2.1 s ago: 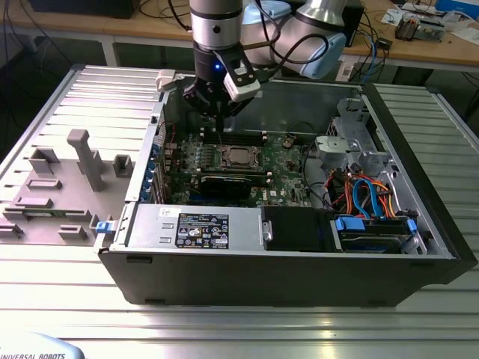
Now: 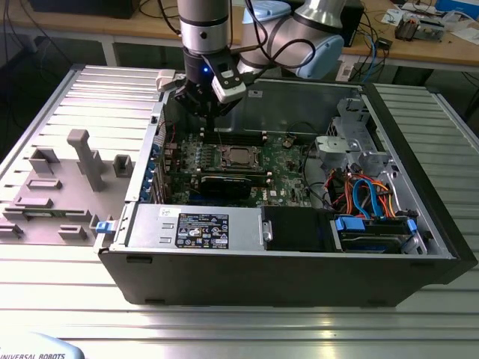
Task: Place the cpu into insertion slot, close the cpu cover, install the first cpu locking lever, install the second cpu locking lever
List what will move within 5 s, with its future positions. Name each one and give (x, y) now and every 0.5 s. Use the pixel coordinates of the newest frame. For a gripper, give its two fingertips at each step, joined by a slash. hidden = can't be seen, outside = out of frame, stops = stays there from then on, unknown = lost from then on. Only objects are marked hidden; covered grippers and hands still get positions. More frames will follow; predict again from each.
thin metal cpu locking lever: (220, 138) (220, 137) (220, 137) (221, 137) (221, 137) (221, 137) (222, 136) (223, 136) (226, 137) (235, 139) (237, 140)
gripper: (211, 130)/(211, 130) (211, 127)/(211, 127) (212, 126)/(211, 126) (214, 127)/(214, 127) (215, 127)/(215, 127) (216, 127)/(216, 127) (217, 127)/(217, 127) (219, 127)/(219, 127) stops

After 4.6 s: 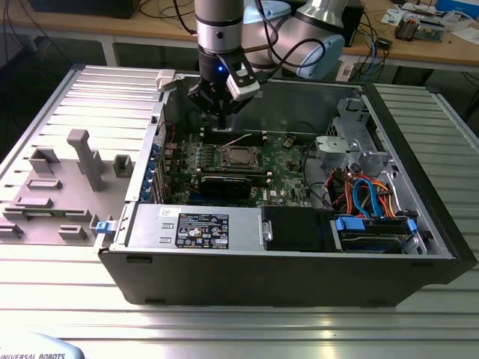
gripper: (222, 128)/(222, 128) (222, 129)/(222, 129) (225, 130)/(224, 130) (226, 130)/(225, 130) (226, 130)/(226, 130) (226, 130)/(226, 130) (227, 130)/(226, 130) (228, 131)/(228, 131) (232, 133)/(232, 133) stops

